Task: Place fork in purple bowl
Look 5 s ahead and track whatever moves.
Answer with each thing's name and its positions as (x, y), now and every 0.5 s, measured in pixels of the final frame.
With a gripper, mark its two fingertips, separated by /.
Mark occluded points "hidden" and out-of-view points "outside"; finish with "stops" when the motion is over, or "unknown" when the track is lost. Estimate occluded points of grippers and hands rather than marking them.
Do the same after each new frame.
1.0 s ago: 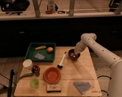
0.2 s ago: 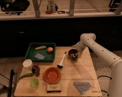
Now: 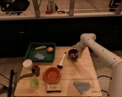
robot gripper: (70, 47)/(79, 58) (71, 47)/(79, 58) (72, 46)/(80, 58) stops

